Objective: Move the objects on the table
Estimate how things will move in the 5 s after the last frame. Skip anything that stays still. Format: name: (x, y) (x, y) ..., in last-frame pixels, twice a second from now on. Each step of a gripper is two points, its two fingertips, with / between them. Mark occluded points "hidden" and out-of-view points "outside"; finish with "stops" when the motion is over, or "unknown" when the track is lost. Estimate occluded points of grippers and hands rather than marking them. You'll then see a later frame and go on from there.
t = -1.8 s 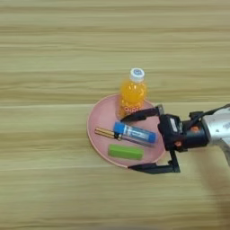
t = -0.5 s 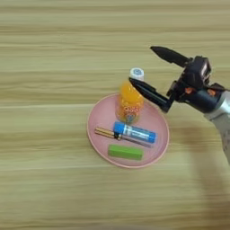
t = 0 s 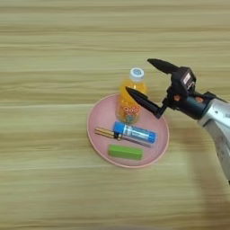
orange juice bottle: (132, 97) (132, 97) (132, 97) (133, 95) (144, 76) (164, 63) (173, 67) (173, 74) stops
black two-finger gripper: (147, 60)/(125, 87) (142, 70)/(120, 97) (142, 78)/(120, 98) (143, 77)/(121, 96) (157, 61)/(132, 76) (178, 50)/(152, 61) (187, 54)/(162, 64) (188, 58)/(162, 69) (192, 48)/(161, 61) (198, 27)/(162, 43) (184, 16)/(148, 42)

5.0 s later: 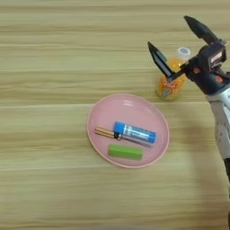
blue glue stick: (135, 132) (135, 132) (135, 132) (135, 132) (135, 132) (135, 132) (135, 132) (137, 131) (139, 128) (143, 112) (153, 74)
green rectangular block: (125, 152) (125, 152) (125, 152) (125, 152) (125, 152) (125, 152) (125, 151) (124, 147) stops
pink plate: (128, 131) (128, 131) (128, 131) (128, 131) (128, 131) (128, 131) (129, 130) (131, 128) (133, 127) stops
black two-finger gripper: (184, 16)/(148, 42) (158, 45)/(134, 78) (139, 77)/(126, 115) (135, 101)/(128, 139) (137, 106)/(130, 141) (138, 107)/(130, 139) (136, 111)/(129, 137) (133, 118)/(130, 136) (133, 121)/(131, 133) (139, 104)/(135, 116) (151, 65)/(144, 76)

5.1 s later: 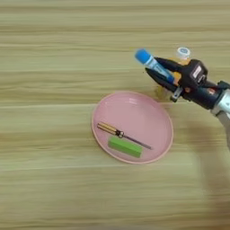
blue glue stick: (155, 66) (187, 54) (220, 43) (216, 53) (207, 67) (200, 80) (195, 90) (189, 94) stops
black two-finger gripper: (154, 57)/(146, 68) (188, 46)/(178, 53) (223, 35)/(210, 39) (220, 48)/(208, 51) (211, 62)/(200, 66) (203, 75)/(192, 80) (197, 85)/(187, 90) (191, 87)/(181, 93) (191, 85)/(176, 96) (194, 79)/(175, 93) (197, 73)/(174, 90)

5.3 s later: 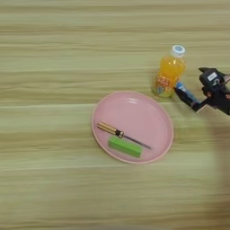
green rectangular block: (125, 147) (125, 147) (125, 147) (125, 147) (125, 147) (125, 147) (125, 147) (126, 149) (125, 148) (128, 146) (132, 146)
pink plate: (133, 128) (133, 128) (133, 128) (133, 128) (133, 128) (133, 128) (133, 128) (132, 129) (131, 127) (129, 125) (128, 124)
black two-finger gripper: (199, 69)/(174, 88) (190, 58)/(166, 83) (182, 47)/(158, 79) (156, 82)/(145, 120) (141, 113)/(138, 154) (135, 129)/(134, 163) (129, 137)/(129, 161) (127, 141)/(127, 155) (126, 142)/(127, 152) (128, 139)/(129, 150) (132, 139)/(134, 150)

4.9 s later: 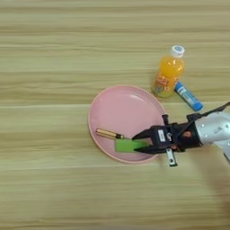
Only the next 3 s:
orange juice bottle: (169, 72) (169, 72) (170, 71) (176, 69) (175, 68) stops
green rectangular block: (132, 146) (138, 140) (147, 130) (159, 131) (159, 134) (161, 123) (163, 103)
yellow-handled screwdriver: (125, 137) (131, 132) (140, 124) (157, 120) (157, 125) (156, 129) (153, 132)
pink plate: (128, 124) (132, 118) (138, 109) (149, 110) (149, 113) (151, 116) (149, 119)
black two-finger gripper: (132, 139)/(134, 150) (138, 133)/(141, 144) (146, 123)/(150, 133) (157, 124)/(162, 136) (157, 125)/(163, 138) (160, 116)/(163, 130) (164, 97)/(164, 111)

